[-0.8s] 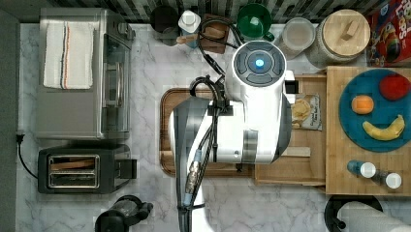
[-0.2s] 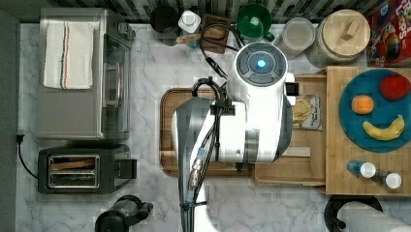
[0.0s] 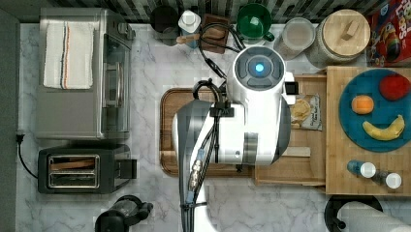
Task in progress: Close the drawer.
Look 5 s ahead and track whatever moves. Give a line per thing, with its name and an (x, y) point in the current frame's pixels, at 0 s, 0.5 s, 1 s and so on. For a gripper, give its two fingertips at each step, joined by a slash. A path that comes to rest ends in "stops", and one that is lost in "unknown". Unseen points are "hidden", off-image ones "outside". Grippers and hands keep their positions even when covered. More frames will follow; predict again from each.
wooden drawer with black handle: (289, 128) (289, 128) (289, 128) (289, 128) (289, 128) (289, 128) (291, 128) (299, 129) (311, 129) (334, 129) (357, 129)
bag of potato chips: (293, 112) (293, 112) (293, 112) (293, 112) (293, 112) (293, 112) (295, 112) (302, 113) (314, 113) (334, 113) hidden
pale rectangular bar: (292, 151) (292, 151) (292, 151) (292, 151) (292, 151) (292, 151) (293, 151) (301, 152) (313, 152) hidden hidden
gripper: (247, 110)/(240, 103) (250, 111)/(223, 102) (222, 106)/(203, 104) (210, 98)/(205, 98) (215, 117)/(210, 117) (218, 125)/(213, 125) (231, 120)/(226, 120) (249, 120)/(244, 120) (262, 121)/(257, 122) (283, 132)/(278, 133) (307, 135)/(302, 135)

